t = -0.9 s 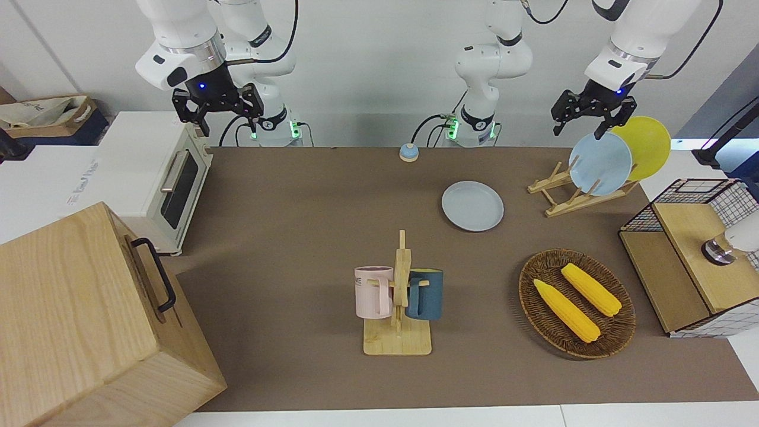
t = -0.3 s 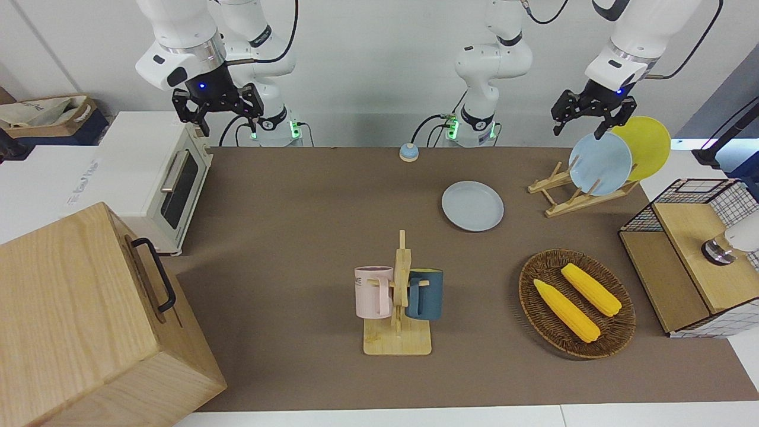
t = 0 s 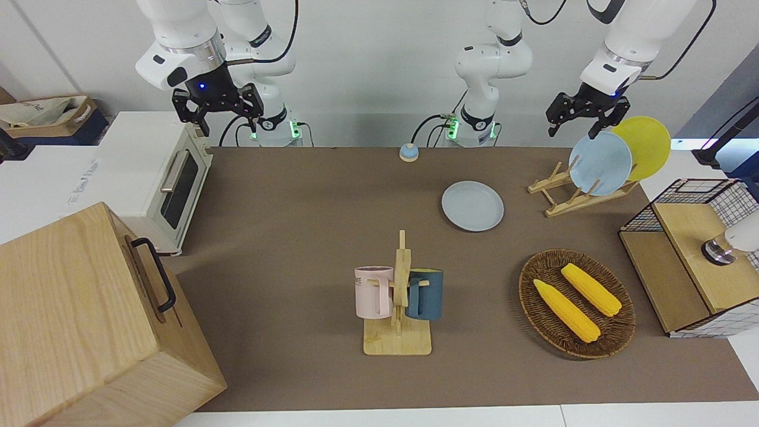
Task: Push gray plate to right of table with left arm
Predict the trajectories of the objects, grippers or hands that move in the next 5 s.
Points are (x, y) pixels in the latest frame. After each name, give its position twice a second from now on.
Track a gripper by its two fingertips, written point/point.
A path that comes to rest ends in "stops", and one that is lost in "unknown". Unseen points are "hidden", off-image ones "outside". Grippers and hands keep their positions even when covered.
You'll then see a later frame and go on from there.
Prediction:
gray plate: (472, 206) (472, 206) (472, 206) (472, 206) (472, 206) (472, 206) (472, 206) (470, 206) (468, 206) (453, 208) (429, 212)
right gripper: (551, 135)/(592, 139) (539, 143)/(578, 145) (523, 161)/(558, 161) (510, 176)/(542, 176) (499, 188)/(530, 188) (490, 196)/(520, 195) (484, 203)/(513, 202) (488, 208)/(502, 207) (492, 209)/(497, 208) (478, 210)/(482, 208) (454, 211)/(458, 210)

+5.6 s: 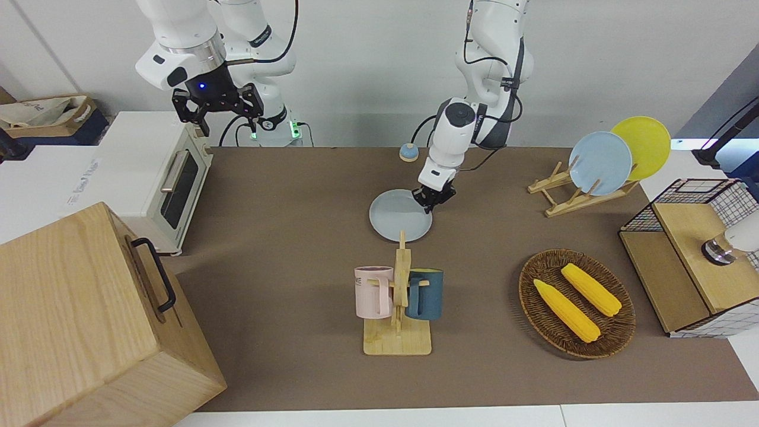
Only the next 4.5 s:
gray plate: (401, 216) (371, 218) (344, 219) (322, 218) (313, 218) stops
right gripper: (426, 212)/(429, 211) (397, 214)/(400, 212) (371, 215)/(374, 213) (349, 213)/(353, 212) (338, 213)/(348, 212) (335, 213)/(352, 212) (335, 210)/(365, 208) (385, 201)/(418, 199) (442, 190)/(477, 189) (504, 177)/(541, 178)

